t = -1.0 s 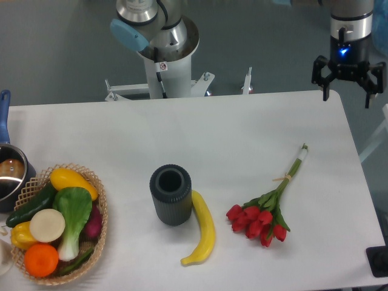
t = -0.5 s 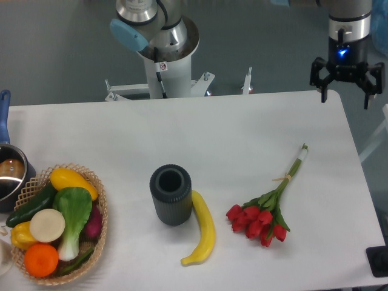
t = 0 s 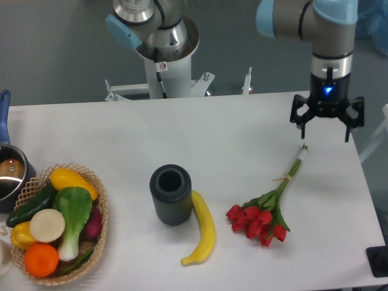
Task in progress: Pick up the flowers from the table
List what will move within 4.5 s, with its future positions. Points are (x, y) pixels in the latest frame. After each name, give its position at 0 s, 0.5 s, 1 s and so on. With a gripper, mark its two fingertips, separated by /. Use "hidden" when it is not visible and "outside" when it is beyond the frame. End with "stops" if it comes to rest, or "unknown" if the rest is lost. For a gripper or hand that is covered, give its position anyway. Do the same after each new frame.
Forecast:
bouquet of red tulips: (271, 201) (271, 201) (271, 201) (271, 201) (271, 201) (271, 201) (274, 204) (276, 207) (296, 201) (325, 175)
gripper: (344, 139)/(304, 137) (318, 166)/(282, 159) (304, 194)/(271, 184) (295, 199)/(264, 188) (288, 205)/(258, 193) (287, 207)/(257, 195) (280, 207)/(263, 200) (283, 206)/(271, 202) (303, 199)/(289, 195) (332, 175)/(316, 171)

